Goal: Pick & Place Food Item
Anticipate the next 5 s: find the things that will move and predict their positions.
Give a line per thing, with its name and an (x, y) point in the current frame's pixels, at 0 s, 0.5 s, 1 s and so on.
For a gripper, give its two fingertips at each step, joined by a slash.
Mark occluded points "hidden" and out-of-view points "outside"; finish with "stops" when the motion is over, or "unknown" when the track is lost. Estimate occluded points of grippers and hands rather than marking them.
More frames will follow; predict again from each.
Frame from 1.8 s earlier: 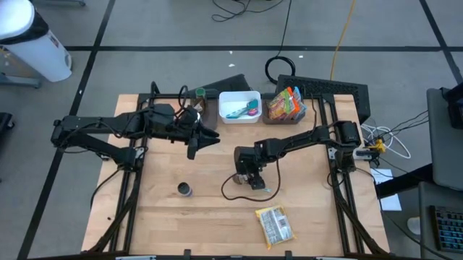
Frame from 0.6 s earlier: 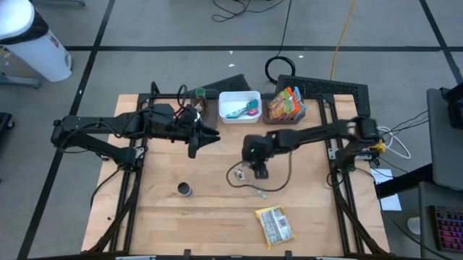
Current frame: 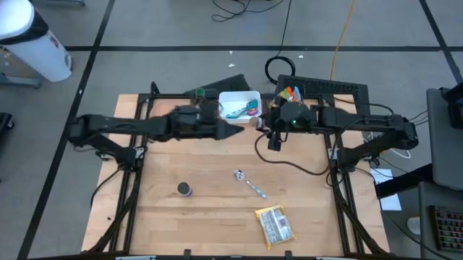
small brown spice jar: (258, 123) (263, 124) (265, 128) (260, 129) (256, 130) (256, 130) (256, 130) (249, 127) hidden hidden hidden
robot's left gripper: (242, 127)/(244, 128) (257, 134)/(260, 132) (255, 128)/(259, 125) (254, 130)/(259, 128) (253, 133)/(258, 130) (254, 131)/(257, 130) (254, 129)/(257, 129) (247, 128)/(251, 129) (208, 111)/(214, 115) (198, 99)/(201, 107) (206, 106)/(208, 114)
robot's right gripper: (256, 129)/(258, 120) (263, 131)/(265, 121) (261, 134)/(262, 125) (253, 138)/(254, 128) (252, 135)/(253, 125) (252, 135)/(253, 125) (252, 137)/(253, 125) (258, 125)/(260, 113) (265, 110)/(270, 100) (256, 115)/(260, 110) (257, 116)/(260, 111)

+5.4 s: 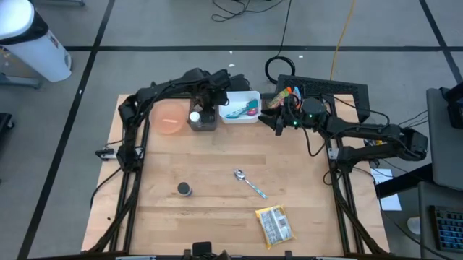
robot's left gripper: (208, 108)/(209, 116) (211, 108)/(211, 116) (213, 103)/(213, 111) (212, 103)/(213, 111) (213, 107)/(213, 114) (213, 105)/(213, 115) (211, 100)/(212, 111) (222, 97)/(225, 108) (229, 127)/(228, 139) (234, 173)/(232, 184) (237, 167)/(241, 176)
robot's right gripper: (258, 117)/(260, 111) (258, 119)/(260, 114) (258, 119)/(260, 114) (258, 119)/(261, 114) (259, 117)/(262, 113) (259, 118)/(261, 114) (259, 118)/(261, 114) (259, 118)/(261, 113) (257, 119)/(260, 115) (248, 148)/(251, 143) (253, 168)/(254, 160)

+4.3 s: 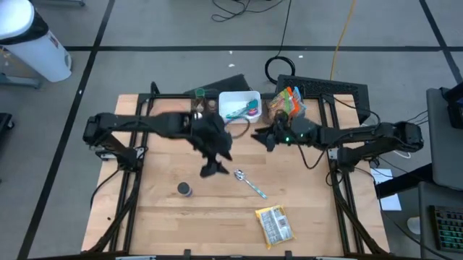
spoon with blue handle: (249, 183) (249, 183) (249, 183) (249, 183) (249, 183) (250, 184) (253, 184) (257, 179) (260, 171) (263, 168) (263, 167)
robot's left gripper: (232, 160)/(229, 172) (237, 176)/(238, 185) (244, 160)/(248, 167) (238, 162)/(244, 168) (231, 173)/(239, 177) (237, 175)/(244, 179) (237, 173)/(241, 175) (246, 166)/(246, 166) (249, 154)/(249, 154) (255, 149)/(255, 149) (255, 149)/(255, 149)
robot's right gripper: (251, 133)/(254, 129) (249, 163)/(251, 157) (263, 175)/(263, 166) (265, 183)/(266, 174) (266, 184)/(266, 175) (266, 184)/(266, 175) (265, 180)/(266, 171) (265, 178)/(266, 169) (260, 164)/(262, 156) (258, 154)/(260, 148) (259, 151)/(259, 150)

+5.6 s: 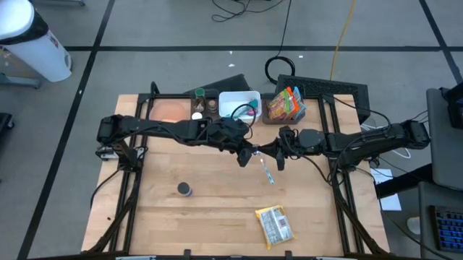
spoon with blue handle: (264, 165) (263, 154) (262, 143) (260, 133) (257, 126) (255, 121) (254, 122) (251, 127) (246, 134) (241, 138) (238, 140)
robot's left gripper: (256, 148)/(257, 150) (255, 140)/(259, 145) (261, 136)/(266, 143) (255, 132)/(260, 141) (255, 128)/(260, 137) (254, 128)/(259, 135) (257, 132)/(258, 133) (257, 138)/(257, 139) (246, 147)/(246, 148) (237, 153)/(237, 154) (233, 155)/(233, 156)
robot's right gripper: (258, 149)/(258, 149) (261, 141)/(261, 141) (271, 119)/(271, 119) (265, 118)/(265, 118) (264, 109)/(264, 109) (262, 110)/(262, 110) (261, 111)/(261, 111) (260, 117)/(260, 115) (267, 125)/(265, 119) (261, 133)/(258, 127) (248, 130)/(245, 125)

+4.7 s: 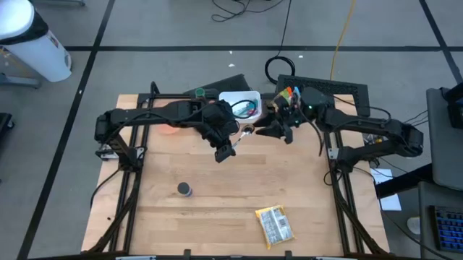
spoon with blue handle: (239, 140) (238, 141) (236, 141) (234, 140) (235, 131) (237, 116) (235, 112) (233, 109) stops
robot's left gripper: (235, 153)/(235, 154) (232, 156)/(233, 157) (232, 156)/(232, 157) (236, 150)/(238, 153) (230, 121)/(232, 125) (228, 118)/(231, 124) (226, 111)/(228, 116) (230, 108)/(233, 114) (227, 104)/(233, 116) (225, 104)/(231, 116) (227, 105)/(231, 113)
robot's right gripper: (256, 132)/(253, 126) (247, 130)/(244, 125) (245, 127)/(245, 126) (244, 121)/(244, 121) (248, 114)/(248, 114) (251, 100)/(251, 100) (248, 98)/(248, 98) stops

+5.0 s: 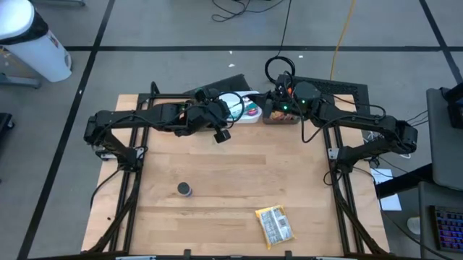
spoon with blue handle: (233, 107) (234, 106) (235, 105) (236, 104) (237, 101) (241, 98) (243, 99) (242, 103) (241, 107) stops
robot's left gripper: (227, 105)/(231, 113) (229, 109)/(229, 110) (229, 109)/(230, 110) (231, 111)/(232, 112) (228, 95)/(228, 96) (239, 103)/(239, 104) (242, 101)/(242, 102) (241, 106)/(241, 107) (239, 110)/(239, 111) (239, 111)/(240, 112) (236, 112)/(236, 113)
robot's right gripper: (248, 95)/(248, 95) (248, 96)/(248, 96) (248, 95)/(248, 95) (250, 90)/(251, 88) (255, 81)/(257, 79) (264, 95)/(266, 93) (284, 105)/(285, 103) stops

